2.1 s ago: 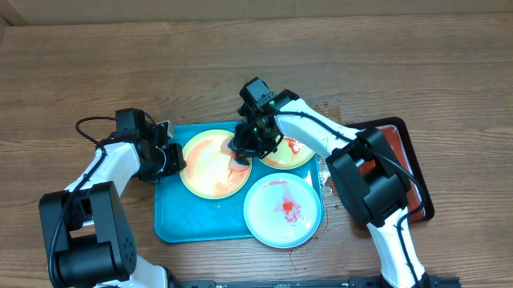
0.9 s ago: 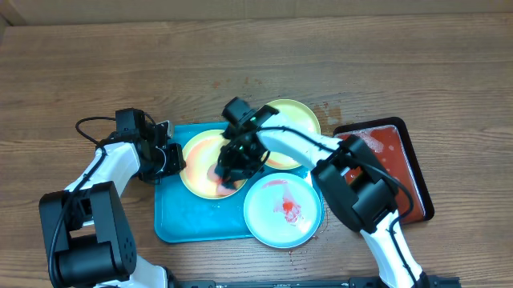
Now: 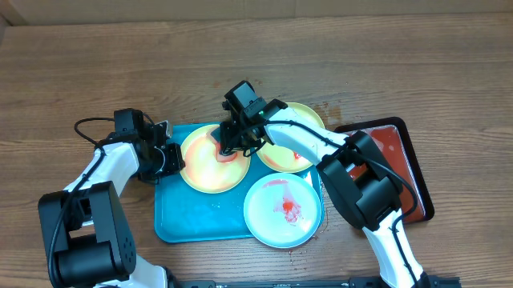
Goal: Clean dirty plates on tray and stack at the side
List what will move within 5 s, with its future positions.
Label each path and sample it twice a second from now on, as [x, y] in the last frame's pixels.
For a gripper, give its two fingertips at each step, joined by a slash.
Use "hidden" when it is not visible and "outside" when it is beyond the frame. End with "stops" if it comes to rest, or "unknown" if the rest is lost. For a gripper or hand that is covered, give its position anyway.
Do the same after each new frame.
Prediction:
yellow plate: [215, 158] [215, 161] [215, 162] [196, 133] [194, 152] [193, 160] [194, 159] [197, 155] [196, 150] [172, 136] [170, 105]
pink sponge: [223, 146] [225, 153] [233, 131] [283, 113] [313, 104] [333, 99] [349, 101] [379, 119] [379, 165] [372, 173] [371, 171]
robot's left gripper: [182, 166]/[182, 166] [182, 166]/[182, 166] [181, 166]/[182, 166] [159, 138]/[159, 138] [164, 146]/[164, 146] [146, 153]/[146, 153] [159, 148]/[159, 149] [159, 146]/[160, 146] [164, 139]/[164, 139] [152, 131]/[152, 131] [157, 85]/[158, 85]
robot's right gripper: [225, 146]/[225, 146] [228, 153]/[228, 153] [237, 124]/[237, 124] [284, 105]/[284, 105] [318, 96]/[318, 96] [329, 91]/[329, 91] [352, 88]/[352, 88] [396, 82]/[396, 82] [381, 164]/[381, 164] [375, 167]/[375, 167] [374, 164]/[374, 164]

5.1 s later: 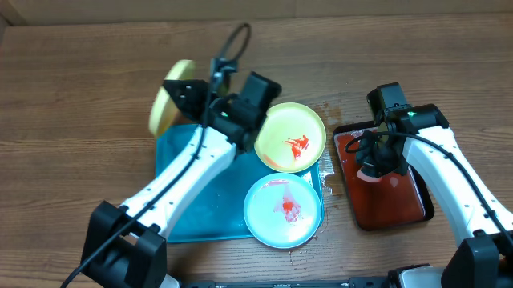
yellow plate: [172, 98] [196, 103] [208, 111] [198, 122] [143, 114] [83, 134] [89, 139] [95, 143] stops
robot's left gripper: [168, 84]/[168, 85] [187, 86]/[187, 86] [196, 103]/[196, 103] [165, 120]/[165, 120] [105, 132]/[106, 131] [62, 162]/[62, 162] [70, 179]/[81, 160] [60, 159]/[76, 138] [151, 99]/[190, 93] [212, 110]/[238, 116] [249, 133]/[263, 138]

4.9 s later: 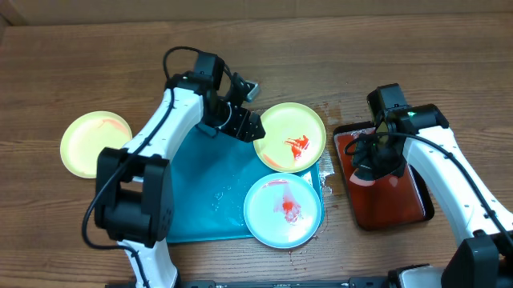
yellow plate: [289, 138] [291, 138] [274, 147] [253, 146] [253, 150] [254, 150] [255, 150] [259, 151] stops
light blue plate: [283, 210] [282, 212] [279, 224] stops
pink sponge: [364, 174] [363, 175] [363, 174] [344, 164] [300, 146] [263, 144] [254, 154] [263, 155] [285, 150] [259, 162] [258, 167]
robot's left gripper: [245, 128]/[263, 135] [257, 139]/[264, 141] [248, 137]/[248, 137] [212, 136]/[212, 136] [221, 149]/[221, 149] [221, 149]/[221, 149] [221, 149]/[221, 149] [226, 149]/[226, 149] stops
robot's right gripper: [366, 168]/[366, 168] [364, 168]/[364, 168] [364, 168]/[364, 168] [347, 155]/[347, 155] [296, 150]/[296, 150] [263, 149]/[263, 149] [251, 156]/[251, 156] [271, 156]/[271, 156] [290, 148]/[291, 148] [260, 160]/[260, 160] [255, 171]/[255, 171]

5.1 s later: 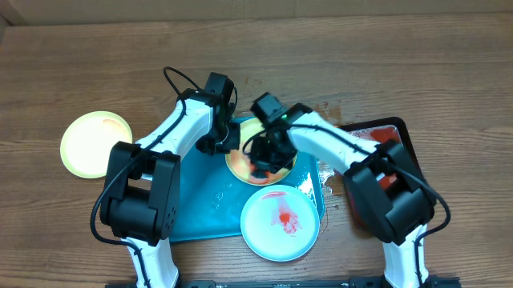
pink sponge: [259, 168] [276, 157] [279, 141] [256, 143] [251, 153] [272, 149] [285, 149] [269, 157] [252, 164] [265, 154] [278, 145]
robot's right gripper: [263, 169]/[263, 169] [282, 156]/[282, 156] [279, 130]/[279, 130] [246, 149]/[246, 149] [249, 147]/[249, 147] [283, 139]/[283, 139] [290, 149]/[290, 149] [269, 158]/[269, 158] [250, 171]/[250, 171] [274, 164]/[274, 164] [284, 144]/[284, 144]

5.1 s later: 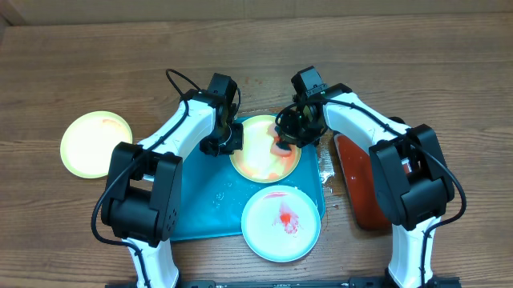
yellow plate: [265, 149] [267, 149] [265, 150] [254, 146] [232, 137] [210, 127] [206, 128] [215, 125] [223, 125] [219, 122] [228, 130]
pink sponge: [281, 143] [290, 145] [292, 133] [299, 129] [317, 142] [335, 155] [362, 176] [382, 193] stops
robot's left gripper: [229, 151]/[229, 151] [230, 151]/[230, 151] [229, 152]/[229, 152] [227, 152]/[228, 152] [209, 147]/[210, 147] [171, 124]/[171, 124] [172, 122]/[172, 122] [196, 112]/[197, 112] [212, 106]/[212, 106] [211, 105]/[211, 105] [212, 115]/[212, 115]
robot's right gripper: [286, 139]/[286, 139] [297, 141]/[297, 141] [292, 125]/[292, 125] [299, 121]/[299, 121] [335, 123]/[335, 123] [342, 146]/[342, 146] [375, 164]/[375, 164] [389, 192]/[389, 192] [387, 188]/[387, 188] stops

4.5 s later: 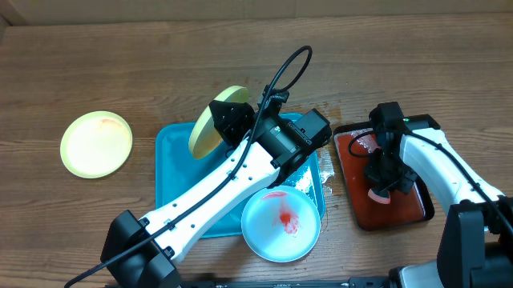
yellow plate: [219, 122] [228, 130] [215, 117] [125, 114] [96, 141] stops
robot's left gripper: [211, 105]/[211, 105] [212, 115]/[212, 115] [175, 115]/[175, 115] [88, 131]/[88, 131] [76, 179]/[76, 179] [79, 179]/[80, 178] [68, 175]/[72, 163] [113, 126]/[121, 119] [209, 114]/[237, 115] [229, 107]/[237, 107] [227, 129]/[227, 129]

